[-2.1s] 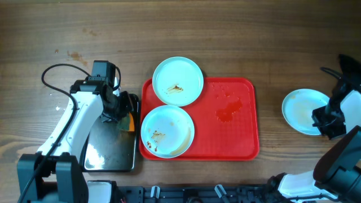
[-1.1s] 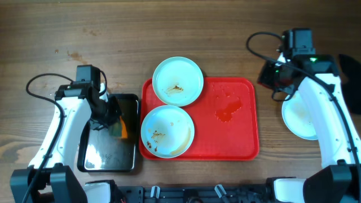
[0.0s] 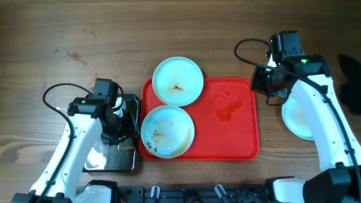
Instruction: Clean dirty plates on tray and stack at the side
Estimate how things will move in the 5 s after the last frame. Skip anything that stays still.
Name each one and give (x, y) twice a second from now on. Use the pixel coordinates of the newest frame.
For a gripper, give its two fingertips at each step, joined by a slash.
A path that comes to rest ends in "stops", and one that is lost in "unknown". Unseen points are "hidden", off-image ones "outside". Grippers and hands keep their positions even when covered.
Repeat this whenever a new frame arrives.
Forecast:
orange and green sponge: (127, 140) (127, 140) (127, 140) (127, 140) (127, 140) (126, 140) (126, 140) (125, 139) (124, 137) (122, 130) (120, 131)
robot's left gripper: (125, 138)/(139, 133) (122, 140)/(138, 132) (116, 137)/(129, 130) (121, 134)/(137, 129) (117, 132)/(131, 127) (120, 141)/(129, 136) (123, 137)/(132, 133) (119, 134)/(122, 132) (123, 129)/(123, 129) (118, 123)/(118, 123) (120, 126)/(120, 126)
robot's right gripper: (259, 87)/(259, 87) (259, 89)/(259, 89) (259, 91)/(259, 91) (259, 92)/(260, 92) (259, 92)/(260, 92) (259, 92)/(260, 92) (260, 93)/(260, 93) (260, 93)/(260, 93) (260, 93)/(260, 93) (257, 93)/(258, 93) (256, 94)/(256, 94)

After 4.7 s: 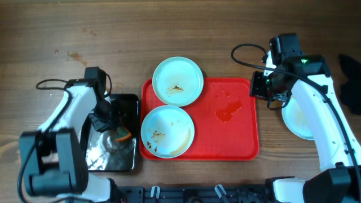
pale blue plate with heavy sauce stains: (168, 131) (168, 131) (168, 131) (167, 131) (162, 132) (161, 133) (161, 128) (175, 119) (184, 117) (186, 121) (188, 126)
pale blue plate with small sauce stain: (178, 81) (178, 81) (178, 81) (178, 81) (178, 81) (178, 81) (181, 76) (183, 69) stops
orange and green sponge: (122, 133) (119, 130) (126, 124) (137, 124) (139, 127) (139, 128) (140, 129) (151, 124) (174, 122) (199, 123) (206, 132)
robot's left gripper: (119, 126)/(119, 126) (118, 121)/(118, 121) (118, 118)/(118, 118) (138, 117)/(138, 117) (137, 120)/(137, 120) (137, 122)/(137, 122) (137, 121)/(137, 121) (146, 120)/(146, 120) (188, 111)/(188, 111) (204, 113)/(204, 113) (212, 127)/(212, 127)
robot's right gripper: (256, 94)/(256, 94) (256, 94)/(256, 94) (224, 113)/(231, 113) (184, 137)/(195, 136) (186, 131)/(189, 131) (184, 127)/(188, 128) (184, 128)/(185, 128) (198, 127)/(199, 127) (212, 122)/(212, 122) (212, 123)/(212, 123) (215, 128)/(216, 128)

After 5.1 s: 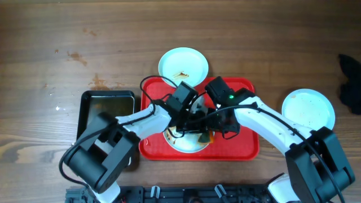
pale blue plate with heavy sauce stains: (188, 127) (188, 127) (188, 127) (179, 125) (178, 125) (176, 125) (173, 124) (173, 122) (173, 121) (180, 114) (201, 112)
orange and green sponge: (206, 135) (187, 128) (174, 130) (166, 131) (170, 131) (180, 131) (181, 132) (168, 130) (155, 125) (136, 121) (133, 121)
robot's left gripper: (209, 130)/(209, 130) (183, 125)/(183, 125) (168, 126)/(169, 126) (160, 126)/(160, 126) (161, 126)/(161, 126) (193, 131)/(193, 131) (179, 133)/(180, 133) (155, 123)/(156, 123) (157, 119)/(157, 119) (132, 113)/(132, 113) (127, 112)/(127, 112)
robot's right gripper: (215, 128)/(215, 128) (214, 128)/(214, 128) (214, 128)/(214, 128) (203, 124)/(216, 126) (201, 126)/(202, 126) (200, 126)/(200, 126) (198, 127)/(199, 127) (196, 126)/(197, 126) (197, 126)/(197, 126) (205, 121)/(206, 121) (228, 118)/(228, 118)

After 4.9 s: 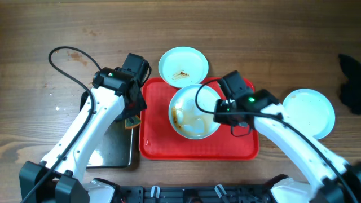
pale blue plate with heavy sauce stains: (195, 112) (223, 114) (245, 103) (250, 86) (256, 70) (254, 66) (227, 73) (272, 85) (311, 112) (315, 118) (317, 126)
clean pale blue plate: (309, 114) (309, 114) (309, 114) (309, 114) (309, 114) (309, 114) (309, 114) (309, 114) (310, 119) (315, 125) (317, 127)
robot's right gripper: (222, 117)/(222, 117) (254, 127)/(254, 128) (275, 107)/(275, 107) (280, 78)/(280, 78) (282, 64)/(282, 63) (268, 59)/(268, 59) (255, 72)/(256, 72) (299, 99)/(299, 99) (321, 136)/(322, 137) (323, 143)/(323, 143) (325, 136)/(327, 144)

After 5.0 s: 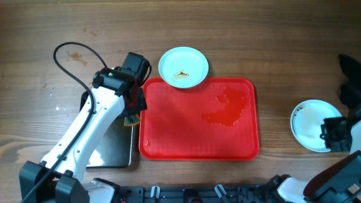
pale blue plate with small sauce stain: (183, 68) (183, 68) (183, 68) (183, 68) (181, 66) (186, 79) (194, 91) (195, 112) (192, 112) stops
orange and green sponge: (133, 119) (126, 116) (127, 116) (127, 118) (127, 118) (127, 121) (127, 130) (133, 133) (127, 126) (128, 121) (129, 116)
robot's left gripper: (128, 109)/(129, 109) (122, 106)/(122, 106) (123, 106)/(123, 106) (124, 110)/(124, 110) (124, 110)/(124, 110) (124, 112)/(124, 112) (126, 122)/(126, 122) (134, 126)/(134, 126) (124, 118)/(124, 118) (111, 121)/(111, 121) (116, 117)/(116, 117)
robot's right gripper: (325, 136)/(327, 144) (227, 96)/(240, 97) (192, 89)/(212, 93) (192, 72)/(204, 83) (191, 83)/(197, 89) (197, 93)/(197, 94) (217, 102)/(218, 103) (219, 121)/(219, 121) (216, 120)/(216, 120) stops

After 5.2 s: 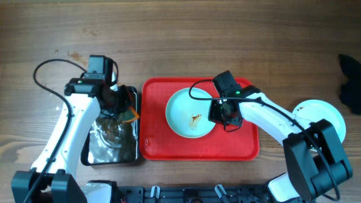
orange and green sponge: (130, 114) (136, 114) (149, 112) (188, 111) (200, 122) (184, 117) (198, 117) (194, 114) (182, 115) (176, 123) (159, 116)
robot's left gripper: (125, 106)/(125, 106) (124, 105)/(124, 105) (156, 105)/(156, 105) (193, 107)/(193, 107) (203, 119)/(203, 119) (179, 111)/(179, 111) (209, 118)/(209, 118) (182, 103)/(183, 103) (187, 116)/(187, 116) (164, 115)/(164, 115) (160, 103)/(160, 103)

